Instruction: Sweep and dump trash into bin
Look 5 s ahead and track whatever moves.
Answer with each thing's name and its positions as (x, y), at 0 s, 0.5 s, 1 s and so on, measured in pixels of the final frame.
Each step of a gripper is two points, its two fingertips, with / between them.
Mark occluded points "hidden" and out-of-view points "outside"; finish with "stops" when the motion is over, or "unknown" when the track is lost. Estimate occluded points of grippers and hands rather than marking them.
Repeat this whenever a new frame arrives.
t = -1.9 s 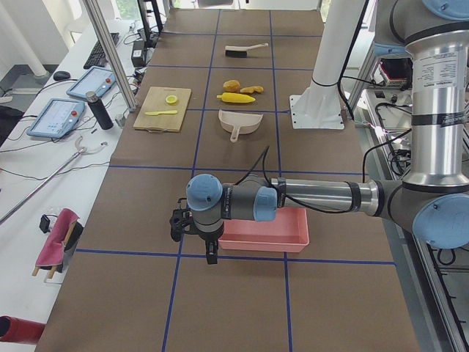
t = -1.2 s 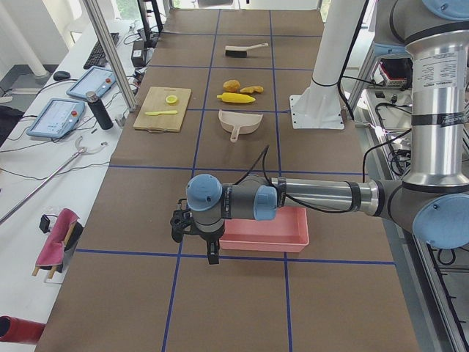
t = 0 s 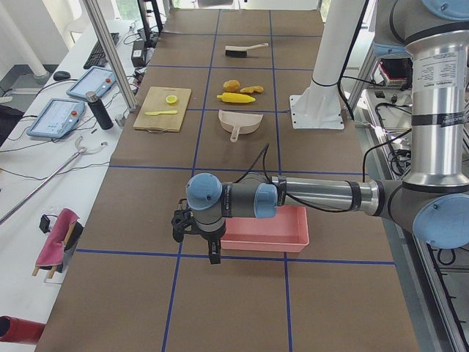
hand brush with black bristles: (242, 51) (242, 51) (242, 51) (242, 51) (242, 51) (242, 51) (242, 51) (240, 48) (235, 43) (230, 38) (230, 41)
robot's left gripper: (217, 258)/(217, 231) (217, 257)/(217, 231) (216, 242)/(216, 216) (209, 201)/(210, 177) (199, 157)/(208, 138) (212, 129)/(225, 116) (231, 118)/(248, 110) (221, 120)/(239, 116) (230, 125)/(248, 122) (229, 127)/(247, 127) (227, 133)/(245, 133)
robot's right gripper: (246, 3)/outside (245, 7)/(246, 3) (247, 21)/(248, 16) (252, 37)/(253, 31) (258, 46)/(259, 39) (260, 50)/(261, 43) (262, 50)/(262, 47) (261, 50)/(262, 47) (257, 45)/(257, 43) (250, 40)/(251, 38) (249, 40)/(249, 39)

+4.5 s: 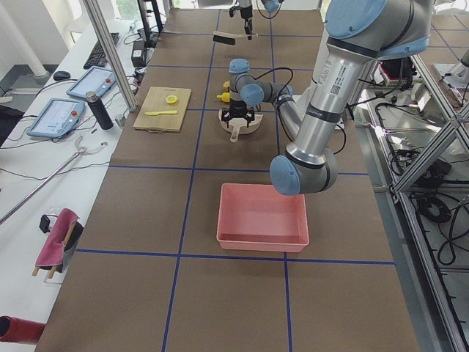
beige dustpan: (240, 123) (240, 123) (240, 123) (240, 123) (237, 121) (235, 118) (232, 116) (234, 115) (236, 115) stops
hand brush with black bristles: (230, 37) (230, 41) (229, 45) (229, 48) (232, 52) (236, 55) (240, 59) (243, 66) (246, 73) (246, 80) (245, 87)
brown potato: (232, 86) (232, 86) (232, 86) (232, 86) hidden hidden hidden hidden hidden hidden (227, 95)
robot's left gripper: (229, 128)/(247, 127) (227, 133)/(245, 133) (228, 138)/(245, 138) (233, 139)/(243, 139) (238, 138)/(239, 138) (233, 133)/(233, 133) (234, 128)/(234, 128) (235, 126)/(235, 126) stops
robot's right gripper: (250, 40)/(251, 38) (249, 40)/(249, 39) (247, 44)/(247, 43) (251, 45)/(251, 44) (258, 52)/(258, 51) (261, 55)/(261, 55) (261, 57)/(261, 57) (266, 65)/(266, 65) (270, 70)/(270, 70) (269, 76)/(269, 76) (268, 86)/(268, 86)

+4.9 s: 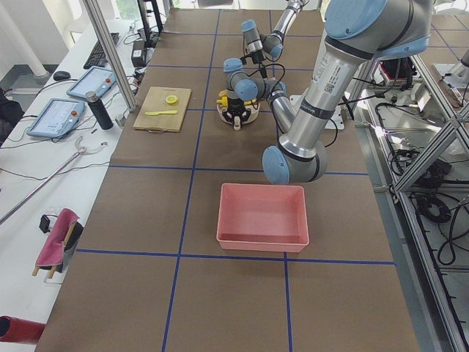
hand brush with black bristles: (245, 87) (245, 90) (245, 93) (245, 96) (241, 92) (237, 88) (233, 83) (240, 78) (261, 78) (279, 79) (286, 81)
robot's right gripper: (268, 85)/(268, 85) (267, 91)/(267, 91) (268, 96)/(269, 96) (271, 98)/(271, 98) (266, 95)/(267, 94) (262, 88)/(262, 88) (257, 80)/(257, 80) (260, 76)/(261, 75) (284, 71)/(284, 70) (302, 71)/(303, 70) (308, 71)/(308, 70)

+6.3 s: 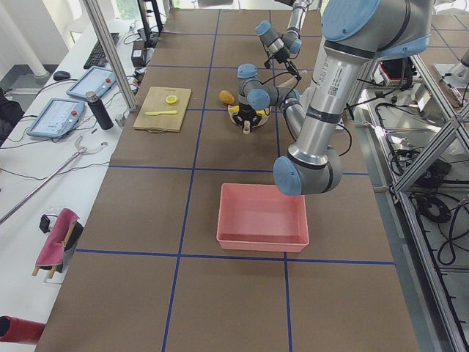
beige dustpan: (248, 117) (250, 118) (251, 118) (253, 118) (253, 118) (253, 118) (250, 120) (247, 122) (242, 122) (236, 123) (232, 122)
hand brush with black bristles: (280, 88) (276, 90) (272, 92) (269, 93) (267, 94) (265, 93) (257, 85) (249, 78) (241, 75) (234, 73) (237, 80)
yellow corn cob: (248, 111) (250, 111) (251, 111) (253, 111) (253, 111) (253, 112) (250, 114) (247, 115) (242, 116) (237, 117) (233, 116)
tan ginger root: hidden hidden hidden (238, 104) (236, 102) (235, 101) (235, 104) (234, 107) (230, 110) (226, 111) (222, 111)
robot's left gripper: (247, 131)/(247, 131) (250, 130)/(250, 130) (251, 130)/(251, 130) (251, 131)/(251, 131) (251, 131)/(251, 131) (251, 131)/(251, 131) (252, 133)/(252, 133) (247, 135)/(247, 135) (243, 136)/(243, 136) (241, 137)/(241, 137) (238, 135)/(239, 135)
robot's right gripper: (301, 79)/(301, 79) (297, 81)/(297, 81) (295, 87)/(295, 86) (291, 91)/(292, 91) (289, 94)/(289, 93) (288, 92)/(288, 91) (288, 82)/(288, 81) (276, 73)/(277, 72) (261, 67)/(261, 66) (258, 68)/(258, 67) (261, 73)/(261, 72)

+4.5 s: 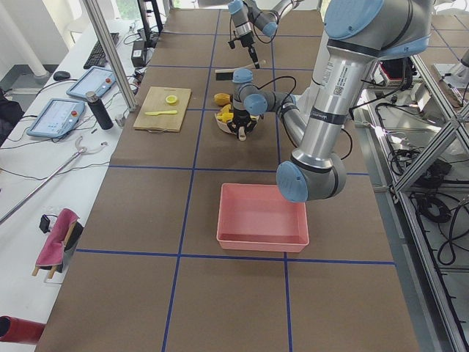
beige dustpan: (236, 123) (232, 122) (231, 121) (230, 121) (229, 120) (229, 120) (229, 120) (227, 118) (225, 112) (222, 106) (218, 101)
hand brush with black bristles: (234, 73) (237, 80) (237, 84) (236, 89) (236, 93) (237, 97) (239, 101) (237, 99) (233, 88) (228, 76) (224, 65)
yellow corn cob: (237, 117) (233, 116) (232, 115) (231, 114) (230, 114) (230, 114) (229, 114) (228, 112) (226, 108) (224, 103) (222, 99)
brown potato: (222, 99) (222, 99) (222, 101) (222, 103) (221, 105) (223, 108) (226, 111) (224, 110) (222, 104) (220, 98) (217, 93)
tan ginger root: (226, 111) (222, 111) (221, 111) (220, 112) (219, 113) (219, 114) (218, 114) (219, 112) (217, 107) (215, 102) (211, 98)
robot's left gripper: (241, 137)/(241, 137) (238, 135)/(238, 135) (236, 135)/(236, 135) (236, 135)/(236, 135) (236, 134)/(236, 134) (235, 133)/(235, 133) (235, 133)/(235, 133) (234, 130)/(234, 130) (233, 126)/(234, 126) (233, 123)/(233, 123) (232, 116)/(232, 116)
robot's right gripper: (258, 68)/(258, 67) (262, 73)/(261, 73) (262, 80)/(261, 78) (259, 85)/(258, 84) (261, 88)/(260, 87) (266, 94)/(265, 93) (266, 100)/(265, 99) (264, 99)/(263, 98) (259, 92)/(258, 90) (255, 81)/(254, 79) (249, 64)/(249, 62)

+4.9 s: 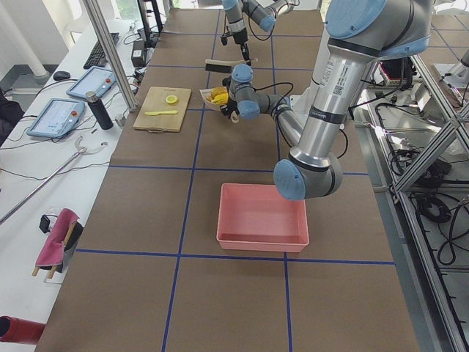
beige dustpan: (219, 100) (212, 101) (205, 101) (197, 102) (202, 118) (208, 135) (216, 154) (224, 171) (237, 184) (247, 196) (252, 200)
hand brush with black bristles: (224, 66) (224, 56) (223, 47) (223, 37) (225, 37) (226, 36) (224, 38) (222, 40) (225, 41) stops
yellow corn cob: (223, 98) (217, 100) (212, 102) (206, 103) (211, 119) (216, 134) (224, 152) (233, 168) (245, 181) (255, 193) (259, 198)
brown potato: (218, 92) (210, 94) (202, 96) (194, 98) (196, 115) (200, 133) (207, 155) (215, 175) (228, 189) (239, 201) (243, 206)
tan ginger root: (213, 98) (204, 101) (196, 104) (188, 107) (193, 127) (198, 147) (211, 170) (223, 192) (237, 206) (249, 218) (253, 223)
robot's left gripper: (232, 117)/(232, 117) (231, 111)/(231, 111) (222, 113)/(223, 113) (219, 126)/(220, 126) (230, 144)/(230, 144) (242, 155)/(242, 155) (255, 168)/(255, 168) (267, 176)/(267, 176) (284, 185)/(284, 185) (290, 201)/(290, 200) (296, 204)/(296, 204)
robot's right gripper: (250, 66)/(250, 65) (246, 49)/(246, 48) (245, 38)/(245, 36) (244, 35)/(244, 33) (248, 35)/(248, 33) (247, 35)/(246, 33) (243, 37)/(243, 35) (243, 38)/(243, 36) (243, 39)/(243, 37) (244, 40)/(243, 37) (241, 38)/(241, 32)

